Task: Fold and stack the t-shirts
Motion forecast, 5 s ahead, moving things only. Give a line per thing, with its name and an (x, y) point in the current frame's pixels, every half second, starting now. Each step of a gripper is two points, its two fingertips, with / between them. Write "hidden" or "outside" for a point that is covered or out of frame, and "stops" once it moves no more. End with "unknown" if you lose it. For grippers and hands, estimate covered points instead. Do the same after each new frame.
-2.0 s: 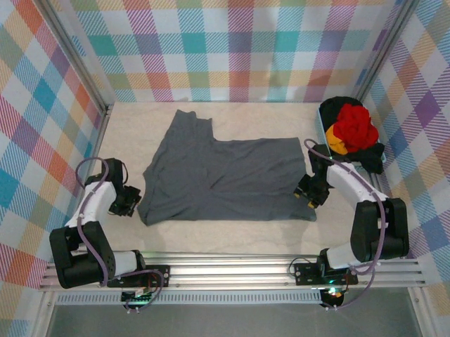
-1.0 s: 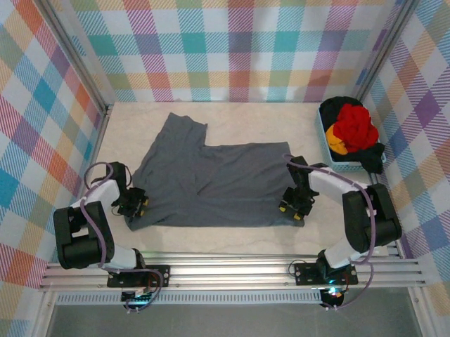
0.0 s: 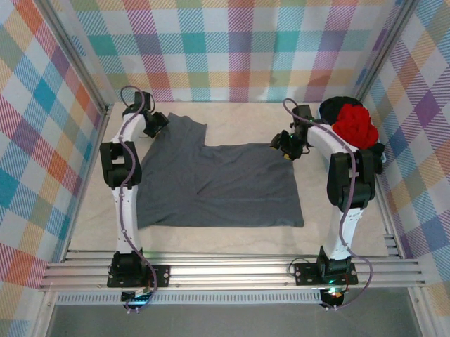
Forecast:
gray t-shirt: (209, 180) (209, 180) (209, 180) (209, 180) (209, 180) (209, 180) (209, 179) (212, 186) (212, 191) (213, 195) (214, 197)
robot's left gripper: (157, 131)/(165, 124) (161, 120)/(169, 112) (172, 118)/(175, 115) (173, 119)/(173, 119) (172, 105)/(172, 105) (174, 105)/(174, 105) (173, 107)/(173, 107) (151, 128)/(151, 128) (128, 154)/(128, 154) (123, 169)/(123, 169) (125, 196)/(126, 195)
robot's right gripper: (274, 148)/(283, 155) (272, 153)/(281, 160) (273, 148)/(282, 155) (282, 140)/(291, 147) (284, 137)/(291, 142) (285, 142)/(287, 144) (287, 143)/(288, 143) (293, 157)/(293, 157) (299, 170)/(299, 170) (299, 177)/(299, 177) (300, 183)/(300, 183)

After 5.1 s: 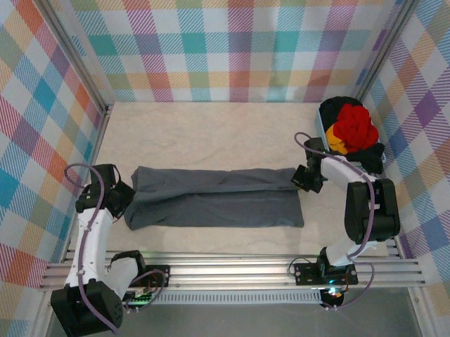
gray t-shirt: (214, 197) (214, 198) (214, 199) (214, 199) (214, 199) (214, 199) (214, 199) (214, 199) (214, 198) (219, 190) (229, 175)
robot's left gripper: (126, 199)/(126, 198) (122, 201)/(122, 201) (128, 206)/(128, 206) (131, 206)/(131, 206) (129, 216)/(129, 216) (128, 215)/(128, 215) (129, 218)/(129, 218) (118, 221)/(129, 204) (152, 217)/(159, 207) (157, 191)/(162, 183) (194, 131)/(200, 125)
robot's right gripper: (300, 187)/(301, 187) (301, 186)/(301, 186) (298, 186)/(305, 191) (292, 187)/(295, 189) (292, 188)/(295, 190) (293, 189)/(296, 191) (293, 188)/(296, 190) (291, 181)/(297, 185) (279, 179)/(285, 182) (279, 189)/(285, 192) (255, 217)/(261, 220)

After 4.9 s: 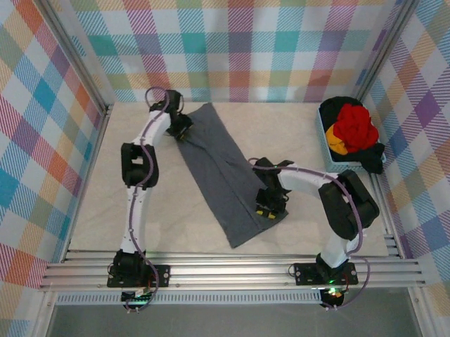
gray t-shirt: (229, 175) (227, 176) (226, 176) (226, 176) (226, 176) (224, 179) (220, 180) (219, 169) (219, 159) stops
robot's left gripper: (183, 135)/(189, 128) (200, 127)/(212, 116) (188, 174)/(195, 169) (200, 245)/(210, 239) (212, 242)/(216, 240) (201, 241)/(201, 241) (197, 241)/(197, 240) (200, 207)/(200, 207) (199, 177)/(199, 177) (195, 160)/(203, 152) (196, 171)/(201, 166)
robot's right gripper: (262, 213)/(269, 216) (235, 216)/(245, 220) (269, 197)/(280, 202) (264, 217)/(276, 221) (261, 225)/(270, 228) (257, 237)/(258, 237) (254, 239)/(254, 239) (245, 204)/(245, 204) (242, 171)/(243, 172) (237, 153)/(244, 158) (242, 161)/(247, 165)

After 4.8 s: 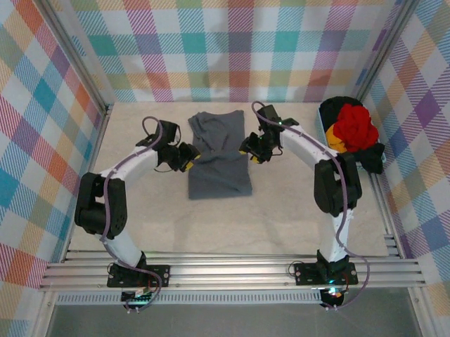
gray t-shirt: (219, 156) (219, 156) (219, 156) (220, 155) (221, 155) (221, 155) (220, 155) (220, 155) (220, 151) (218, 134) (221, 166)
robot's left gripper: (192, 164)/(198, 157) (190, 198)/(197, 190) (194, 205)/(200, 196) (194, 201)/(194, 201) (187, 193)/(191, 188) (197, 199)/(201, 190) (197, 199)/(201, 190) (198, 202)/(203, 189) (196, 188)/(196, 188) (186, 122)/(186, 122) (191, 191)/(191, 191)
robot's right gripper: (242, 153)/(250, 159) (250, 186)/(257, 190) (246, 191)/(253, 196) (251, 190)/(251, 190) (252, 187)/(259, 191) (249, 189)/(256, 193) (250, 186)/(250, 187) (248, 187)/(249, 188) (247, 186)/(247, 186) (245, 130)/(245, 130) (247, 192)/(247, 193)

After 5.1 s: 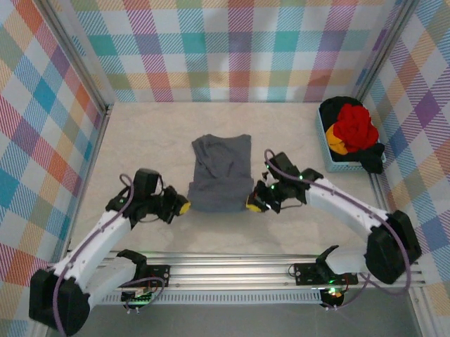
gray t-shirt: (222, 175) (226, 184) (227, 175) (228, 168) (228, 168) (228, 168) (206, 150) (162, 130) (144, 120) stops
robot's left gripper: (189, 205)/(189, 205) (188, 207)/(188, 207) (199, 160)/(199, 160) (196, 150)/(204, 139) (217, 190)/(226, 175) (229, 191)/(231, 179) (212, 168)/(212, 167) (153, 139)/(153, 138) (138, 131)/(138, 131) (143, 132)/(143, 132) (130, 139)/(137, 117)
robot's right gripper: (248, 205)/(248, 206) (253, 214)/(253, 214) (259, 173)/(259, 173) (251, 139)/(258, 148) (264, 154)/(274, 164) (264, 168)/(272, 177) (264, 170)/(272, 179) (264, 167)/(271, 176) (261, 165)/(269, 174) (262, 161)/(270, 170) (273, 145)/(293, 157)

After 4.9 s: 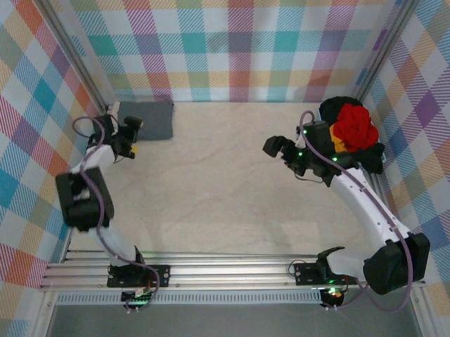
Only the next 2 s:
robot's left gripper: (137, 146)/(142, 124) (106, 171)/(124, 151) (122, 173)/(145, 163) (136, 178)/(159, 172) (138, 168)/(161, 164)
robot's right gripper: (266, 148)/(285, 161) (306, 150)/(333, 157) (300, 165)/(325, 168) (300, 166)/(323, 167) (300, 159)/(323, 160)

